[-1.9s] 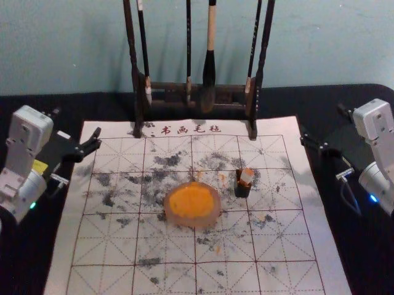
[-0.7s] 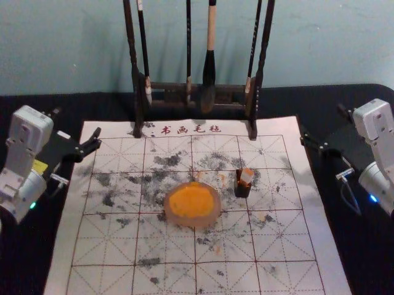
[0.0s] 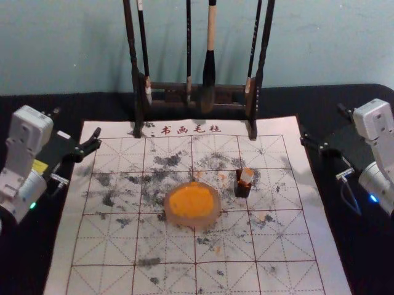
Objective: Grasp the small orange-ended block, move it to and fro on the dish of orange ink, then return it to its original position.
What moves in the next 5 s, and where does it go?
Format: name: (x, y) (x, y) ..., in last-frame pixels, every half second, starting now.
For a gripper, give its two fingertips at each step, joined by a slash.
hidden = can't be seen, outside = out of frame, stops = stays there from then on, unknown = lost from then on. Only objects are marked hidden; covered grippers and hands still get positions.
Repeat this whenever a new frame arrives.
robot's right gripper: (302, 125)/(338, 105) (292, 142)/(325, 120) (262, 189)/(291, 164) (241, 182)/(268, 156) (232, 178)/(258, 152) (227, 181)/(251, 155) (226, 185)/(250, 159) (226, 185)/(251, 159) (230, 180)/(245, 164) (237, 174)/(242, 169) (238, 174)/(241, 171)

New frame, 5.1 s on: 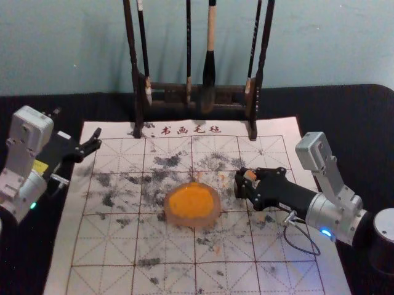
small orange-ended block: (246, 183) (245, 177) (247, 160) (233, 148) (211, 150) (200, 172) (194, 182) (192, 182) (192, 184) (194, 185) (196, 187)
robot's right gripper: (238, 174)/(241, 171) (238, 167)/(241, 164) (239, 151)/(242, 147) (231, 135)/(234, 131) (198, 140)/(201, 136) (184, 165)/(186, 160) (184, 175)/(185, 170) (181, 174)/(182, 169) (180, 176)/(182, 171) (181, 177)/(182, 172) (185, 180)/(187, 175)

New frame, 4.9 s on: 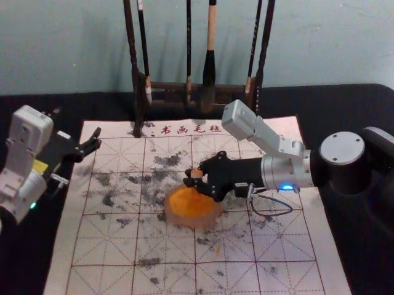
small orange-ended block: (196, 186) (196, 192) (192, 190) (188, 189) (188, 192) (189, 195) (191, 199) (189, 194) (189, 189) (198, 191) (197, 192)
robot's right gripper: (185, 178)/(186, 173) (186, 185)/(187, 180) (178, 190)/(179, 184) (175, 183)/(176, 178) (182, 179)/(184, 174) (187, 185)/(188, 180) (181, 194)/(183, 188) (175, 188)/(176, 183) (178, 179)/(179, 174) (190, 181)/(191, 176) (189, 189)/(190, 184)

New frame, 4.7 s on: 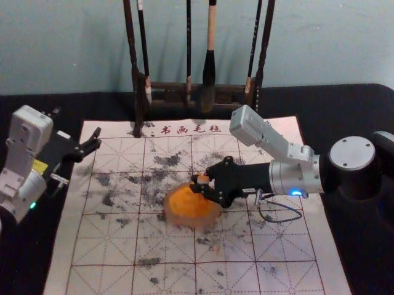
small orange-ended block: (201, 192) (194, 193) (187, 194) (189, 191) (193, 187) (196, 172) (212, 148) (238, 146) (254, 165) (253, 166) (249, 166)
robot's right gripper: (191, 184)/(193, 179) (184, 192)/(185, 187) (175, 188)/(176, 183) (176, 181)/(177, 176) (183, 179)/(184, 174) (182, 170)/(184, 165) (200, 137)/(202, 132) (234, 133)/(237, 128) (246, 155)/(250, 151) (245, 154)/(249, 151) (241, 155)/(245, 152)

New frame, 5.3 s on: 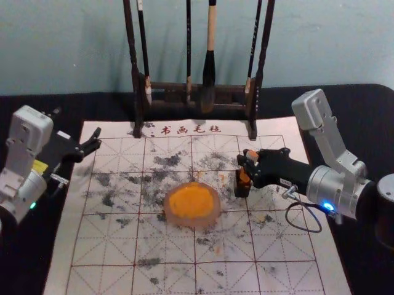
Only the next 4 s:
small orange-ended block: (248, 167) (247, 170) (244, 175) (244, 178) stops
robot's right gripper: (240, 155)/(244, 152) (239, 159)/(243, 157) (237, 165)/(241, 162) (236, 169)/(240, 166) (235, 169)/(241, 165) (227, 174)/(246, 159) (223, 175)/(250, 154) (253, 135)/(288, 112) (274, 151)/(310, 132)

